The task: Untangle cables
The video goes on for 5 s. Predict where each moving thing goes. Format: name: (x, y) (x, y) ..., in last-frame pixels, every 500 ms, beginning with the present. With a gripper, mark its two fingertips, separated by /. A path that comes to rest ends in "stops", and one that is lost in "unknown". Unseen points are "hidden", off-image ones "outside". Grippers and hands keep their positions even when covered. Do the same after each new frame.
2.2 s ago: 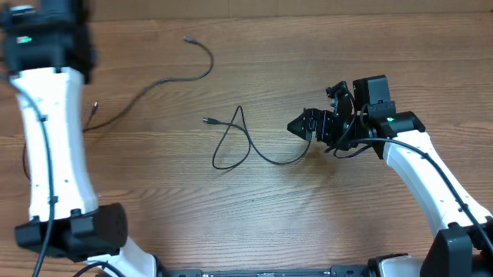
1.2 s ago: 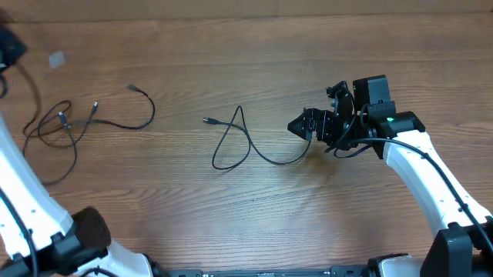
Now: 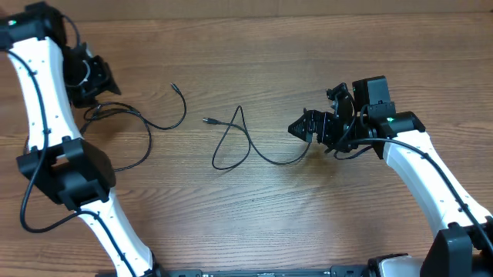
long black cable: (129, 128) (129, 128) (129, 128) (129, 128) (129, 129) (80, 116) (55, 114) (61, 117) (66, 120) stops
robot's left gripper: (102, 104)/(121, 93) (116, 144)/(137, 135) (87, 160)/(110, 138) (88, 179)/(104, 157) (97, 170)/(97, 170) outside outside/(0, 104) (8, 126)/(32, 88) (10, 129)/(37, 92) (57, 101)/(86, 71) (178, 79)/(215, 81)
robot's right gripper: (291, 130)/(317, 138) (292, 131)/(317, 138) (292, 131)/(318, 138) (292, 131)/(318, 139) (292, 132)/(318, 139) (292, 132)/(318, 139) (292, 132)/(318, 139) (292, 132)/(318, 139) (292, 132)/(318, 139) (293, 132)/(318, 139) (304, 136)/(334, 147)

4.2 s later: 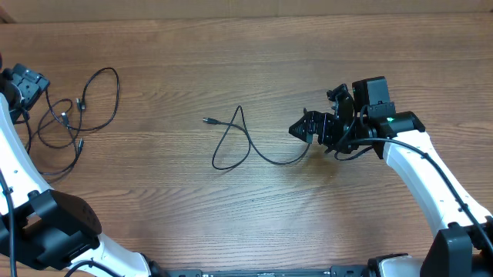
thin black USB cable: (253, 140) (253, 140) (253, 140) (252, 139) (117, 105) (50, 97) (52, 99) (49, 98) (43, 99) (61, 123) (64, 125)
robot's left gripper: (14, 128)/(40, 91) (106, 82)/(141, 64) (207, 95)/(241, 104) (224, 127)/(224, 127) (47, 38)/(47, 38) (13, 72)/(13, 72) (30, 63)/(30, 63) (12, 57)/(13, 57) outside outside (10, 86)/(35, 45)
robot's right gripper: (292, 132)/(318, 139) (299, 135)/(326, 144) (304, 136)/(335, 147) (304, 136)/(335, 147) (304, 136)/(335, 147) (304, 136)/(335, 147) (304, 136)/(335, 147) (304, 136)/(335, 147) (304, 136)/(335, 147) (304, 136)/(335, 147) (303, 129)/(334, 140)

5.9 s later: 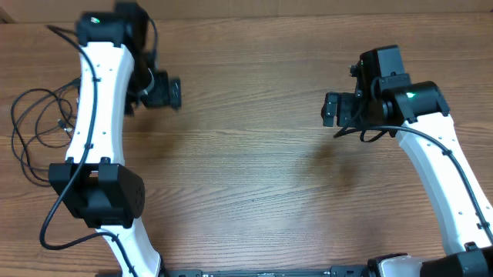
robot's left gripper: (138, 121)/(178, 116) (129, 163)/(172, 155) (100, 170)/(148, 157) (104, 189)/(151, 176) stops
robot's right gripper: (327, 114)/(367, 118) (339, 132)/(380, 138) (346, 145)/(387, 151) (339, 147)/(379, 152) (345, 141)/(386, 145) (349, 151)/(389, 149) (350, 152)/(392, 146) (349, 157)/(391, 152) stops

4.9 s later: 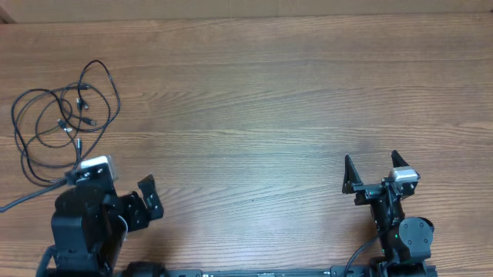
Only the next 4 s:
robot's left gripper: (104, 191)/(151, 177) (115, 175)/(156, 164) (135, 158)/(177, 159) (143, 159)/(185, 165) stops

